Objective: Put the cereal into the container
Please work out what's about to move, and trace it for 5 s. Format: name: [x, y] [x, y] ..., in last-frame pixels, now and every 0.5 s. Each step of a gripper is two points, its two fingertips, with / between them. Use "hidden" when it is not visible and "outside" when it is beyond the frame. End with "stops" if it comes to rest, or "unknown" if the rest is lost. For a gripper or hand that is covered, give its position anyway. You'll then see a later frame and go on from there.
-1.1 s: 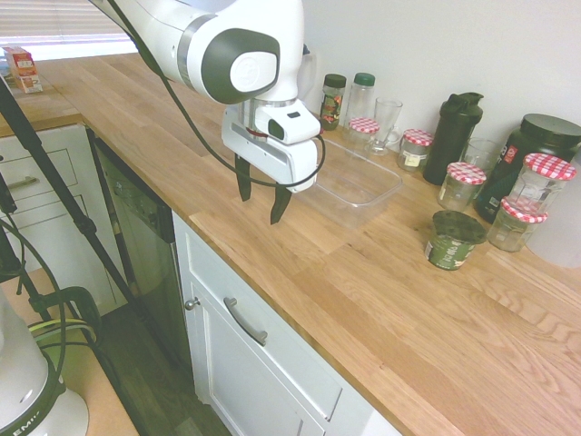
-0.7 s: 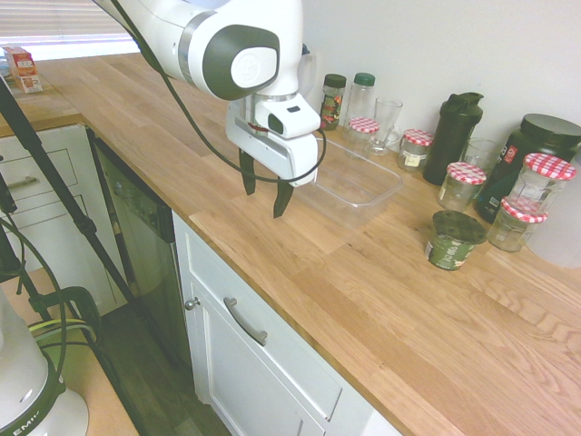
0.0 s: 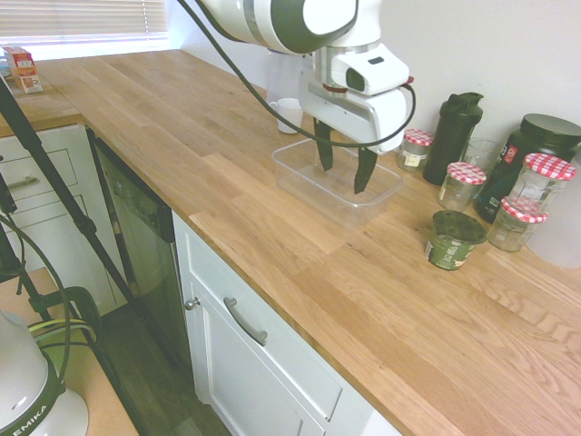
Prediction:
green cereal cup: [453, 240] [453, 240] [453, 240] [453, 240] [454, 240] [458, 234] [461, 197] [432, 156] [353, 126] [329, 150] [329, 160]
gripper: [367, 192]/[337, 170] [419, 235]/[391, 209] [436, 256]/[410, 228] [441, 263]/[420, 234] [454, 258]/[434, 228] [461, 262]/[440, 232] [471, 249]/[453, 223] [436, 154]/[416, 135] [349, 138]/[332, 124] [331, 161]/[315, 147] [335, 173]/[320, 160]

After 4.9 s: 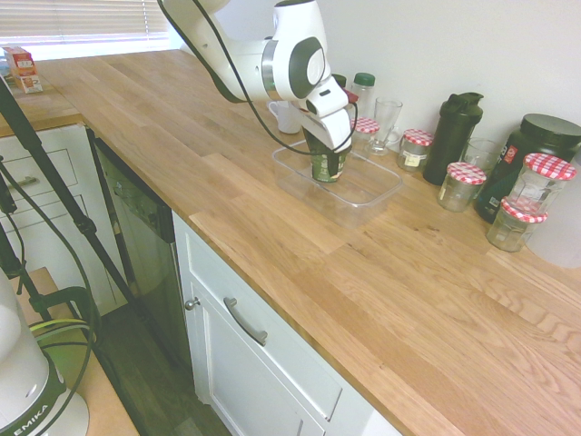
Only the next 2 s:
green cereal cup: [329, 159] [331, 162] [333, 165] [336, 168] [338, 170]

